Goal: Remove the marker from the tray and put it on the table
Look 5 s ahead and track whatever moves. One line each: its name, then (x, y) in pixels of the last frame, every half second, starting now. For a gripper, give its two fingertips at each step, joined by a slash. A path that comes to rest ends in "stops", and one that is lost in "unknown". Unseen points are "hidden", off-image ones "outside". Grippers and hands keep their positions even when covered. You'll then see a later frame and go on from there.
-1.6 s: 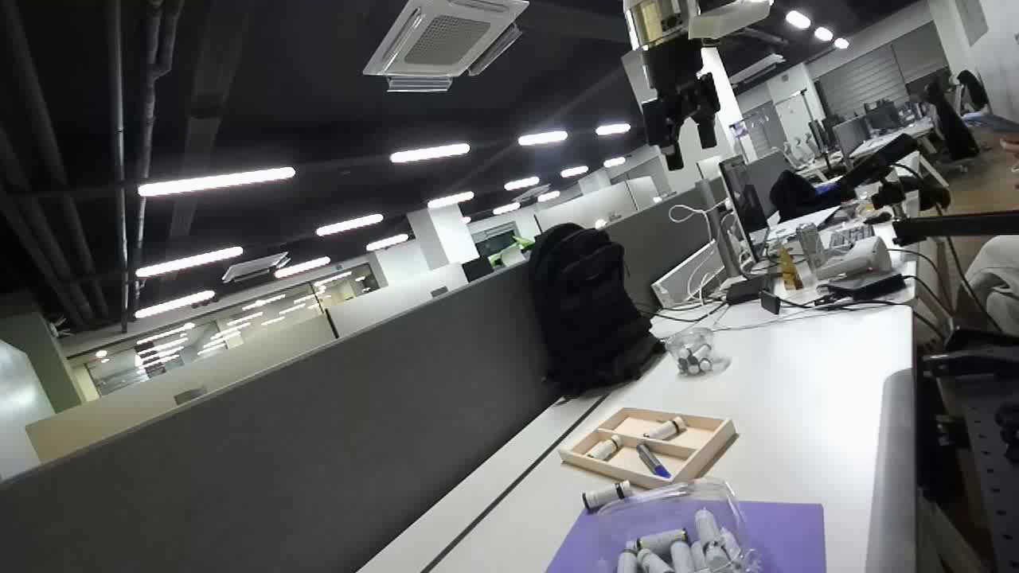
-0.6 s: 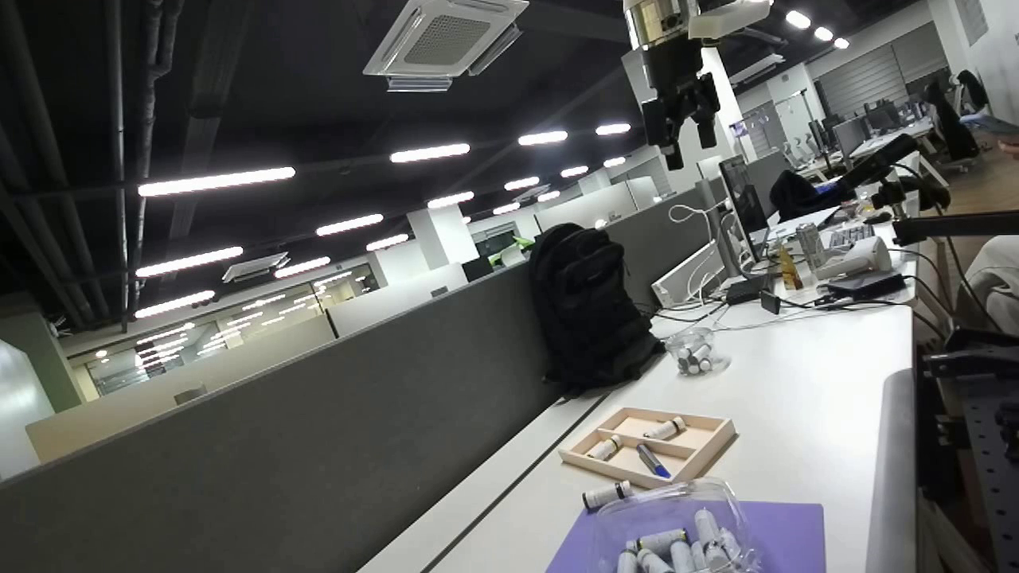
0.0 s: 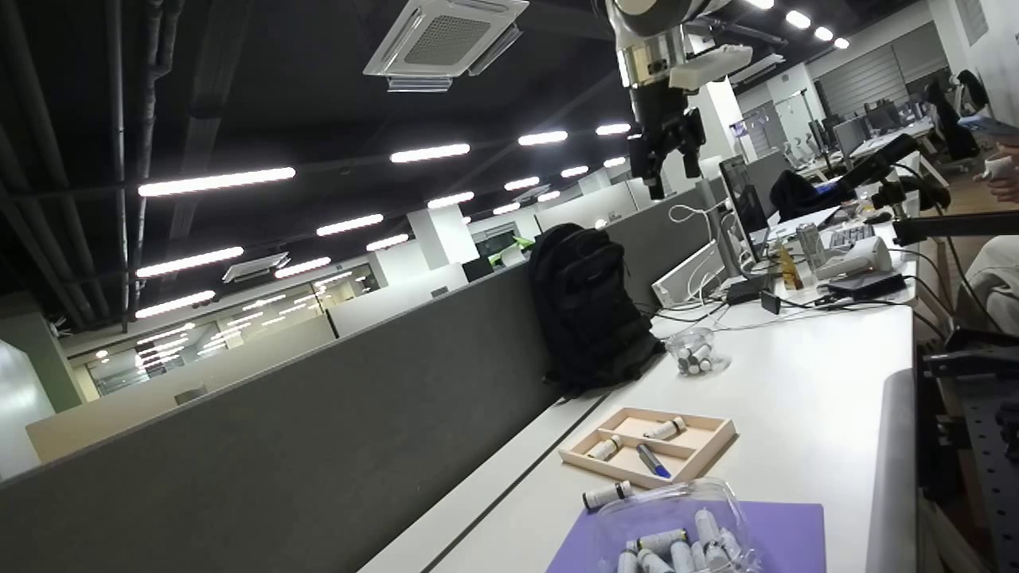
gripper: (690, 176)/(659, 196) (677, 239)/(645, 260) (656, 300)/(618, 317) (642, 335)/(602, 352) (628, 351)/(585, 363) (618, 403)/(570, 409) (602, 440)/(553, 441) (599, 444)/(549, 444) (653, 460)/(598, 467) (655, 452)/(598, 458) (668, 435)/(613, 437)

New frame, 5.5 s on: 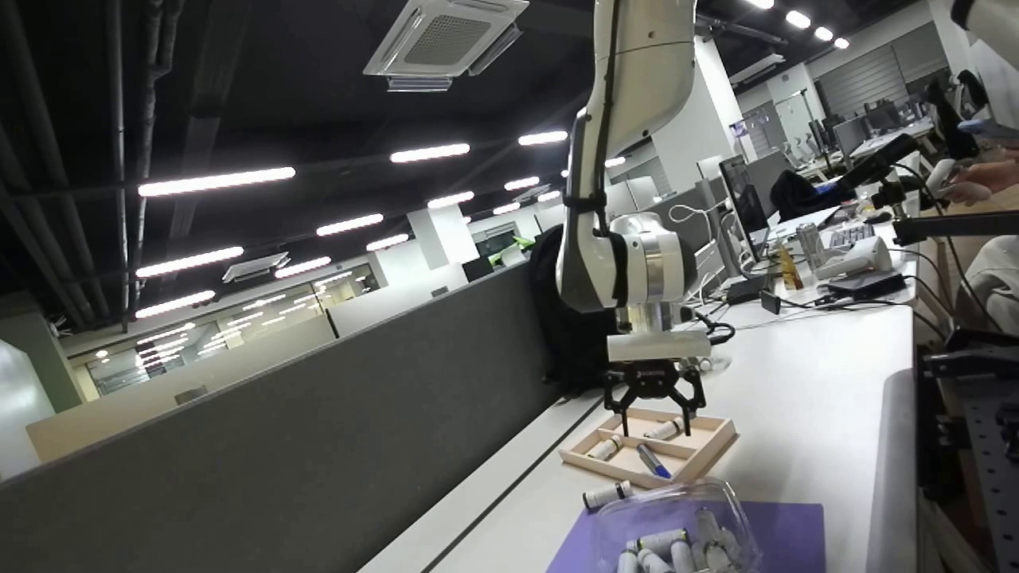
grey marker with blue cap: (653, 460) (653, 460) (653, 460) (649, 460) (639, 460) (635, 462) stops
small white bottle with dark band: (607, 495) (607, 495) (607, 495) (607, 495) (607, 495) (607, 495) (607, 495) (607, 495) (607, 495) (607, 495) (600, 516)
small white bottle with dark band: (666, 431) (666, 431) (666, 431) (662, 431) (653, 433) (651, 433) (651, 433) (651, 433) (650, 433) (644, 433) (656, 430)
gripper: (684, 431)/(629, 433) (684, 434)/(630, 432) (685, 438)/(631, 436) (680, 446)/(628, 443) (668, 450)/(617, 446) (657, 453)/(606, 445) (644, 458)/(595, 445) (651, 457)/(603, 442) (669, 462)/(621, 448) (658, 464)/(622, 455) (639, 461)/(623, 457)

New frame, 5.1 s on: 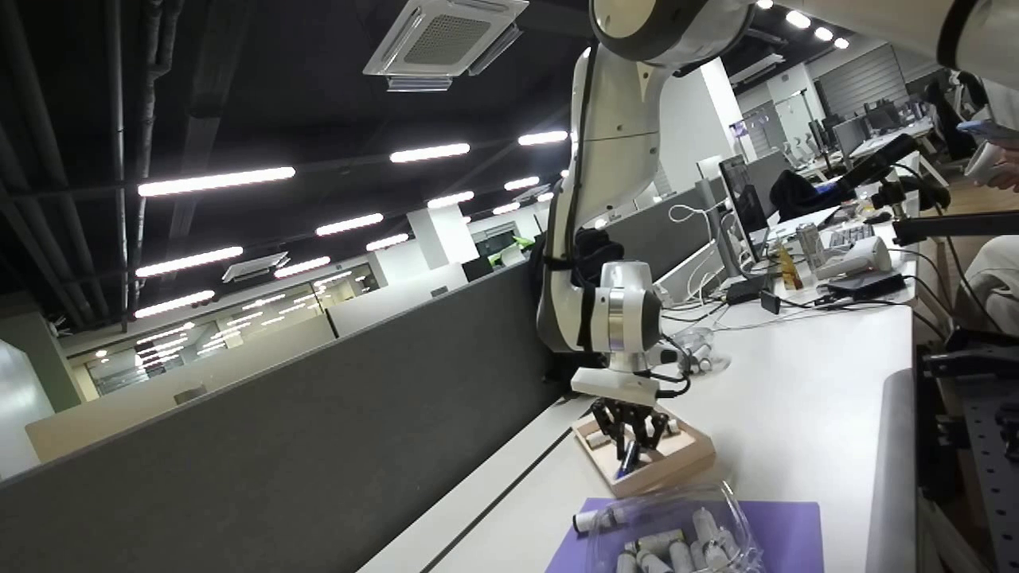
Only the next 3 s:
grey marker with blue cap: (627, 462) (626, 460) (622, 473) (617, 486) (614, 499) stops
small white bottle with dark band: (599, 519) (596, 544) stops
gripper: (638, 461)/(624, 457) (634, 460)/(622, 457) (622, 448)/(609, 446) (615, 470)/(600, 470) (620, 489)/(598, 490) (624, 465)/(574, 467) (607, 430)/(554, 429)

